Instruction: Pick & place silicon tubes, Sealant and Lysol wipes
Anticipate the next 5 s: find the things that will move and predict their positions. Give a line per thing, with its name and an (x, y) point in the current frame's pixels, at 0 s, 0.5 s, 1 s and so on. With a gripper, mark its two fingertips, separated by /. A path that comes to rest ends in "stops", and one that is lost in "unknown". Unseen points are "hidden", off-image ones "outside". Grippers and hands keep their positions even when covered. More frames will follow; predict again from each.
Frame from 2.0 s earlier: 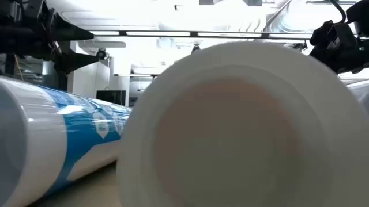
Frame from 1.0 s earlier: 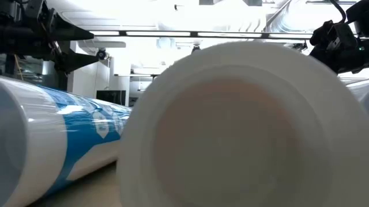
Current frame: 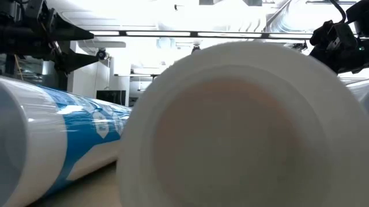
robot's right gripper: (281, 73)/(280, 74) (281, 73)/(280, 74) (281, 73)/(280, 74) (281, 73)/(280, 74) (283, 69)/(283, 70) (302, 84)/(303, 85) (314, 77)/(315, 77) (350, 59)/(351, 60) outside outside outside

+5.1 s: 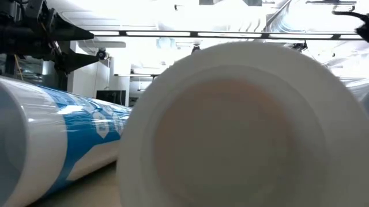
robot's right gripper: outside outside outside outside outside outside outside outside outside (325, 100)/(350, 108) (229, 51)/(242, 61)

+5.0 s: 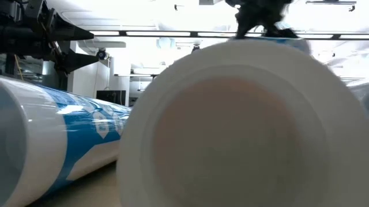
blue and white silicone tube: (270, 49) (192, 54) (167, 75) hidden hidden hidden hidden hidden hidden hidden hidden
robot's right gripper: (229, 51)/(242, 61) (168, 47)/(176, 58) (157, 80)/(167, 88) (165, 94)/(176, 101) (161, 89)/(176, 100) (167, 61)/(184, 72) (209, 45)/(235, 53) (237, 71)/(274, 80) (210, 68)/(261, 85) (212, 98)/(272, 108) (219, 103)/(278, 112)

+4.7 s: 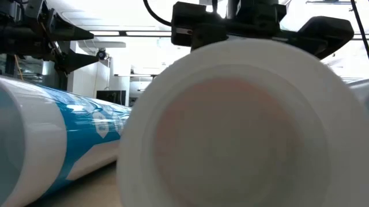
blue and white silicone tube: (349, 135) (343, 135) (330, 137) (326, 140) (332, 140) (334, 132) (292, 84) (235, 42) (197, 58) (160, 74) (160, 90)
orange sealant tube: (242, 144) (240, 143) (225, 142) (151, 141) (171, 141) (195, 141) (242, 141) (285, 141) (298, 140) (312, 139) (317, 137)
robot's right gripper: (221, 101)/(281, 109) (224, 111)/(282, 118) (222, 140)/(282, 144) (226, 144)/(281, 147) (236, 156)/(279, 159) (238, 142)/(276, 145) (227, 81)/(256, 88) (185, 43)/(201, 56) (155, 36)/(166, 48) (145, 65)/(156, 74) (157, 84)/(167, 91)

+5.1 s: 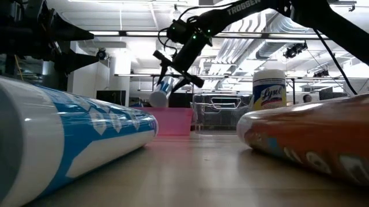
blue and white silicone tube: (162, 93) (169, 110) (174, 125) (174, 125) (174, 125) (174, 125) (174, 125) (174, 125) hidden hidden hidden
blue and white silicone tube: (65, 135) (65, 135) (65, 135) (65, 135) (65, 135) (65, 135) (64, 135) (88, 142) (156, 146) (211, 145) (217, 94)
orange sealant tube: (317, 137) (324, 135) (331, 133) (334, 133) stops
robot's right gripper: (157, 86)/(167, 93) (152, 94)/(163, 102) (149, 91)/(162, 101) (151, 60)/(168, 71) (166, 55)/(193, 65) (149, 66)/(190, 80) (102, 109)/(154, 128) (129, 144)/(186, 154) (146, 149)/(192, 155) (147, 149)/(190, 154) (161, 115)/(197, 122)

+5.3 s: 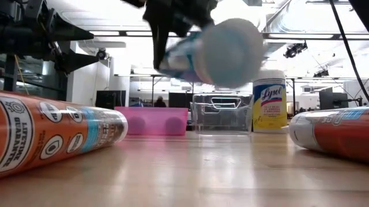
blue and white silicone tube: (214, 55) (194, 58) (173, 62) (156, 69) (156, 91) (158, 101) (154, 116) (154, 125) stops
robot's right gripper: (158, 63)/(186, 74) (156, 35)/(174, 47) (140, 34)/(151, 47) (145, 61)/(155, 70) (151, 83)/(161, 91) (154, 89)/(164, 96) (151, 87)/(166, 97) (150, 68)/(167, 80) (215, 38)/(236, 43) (293, 57)/(322, 66) outside

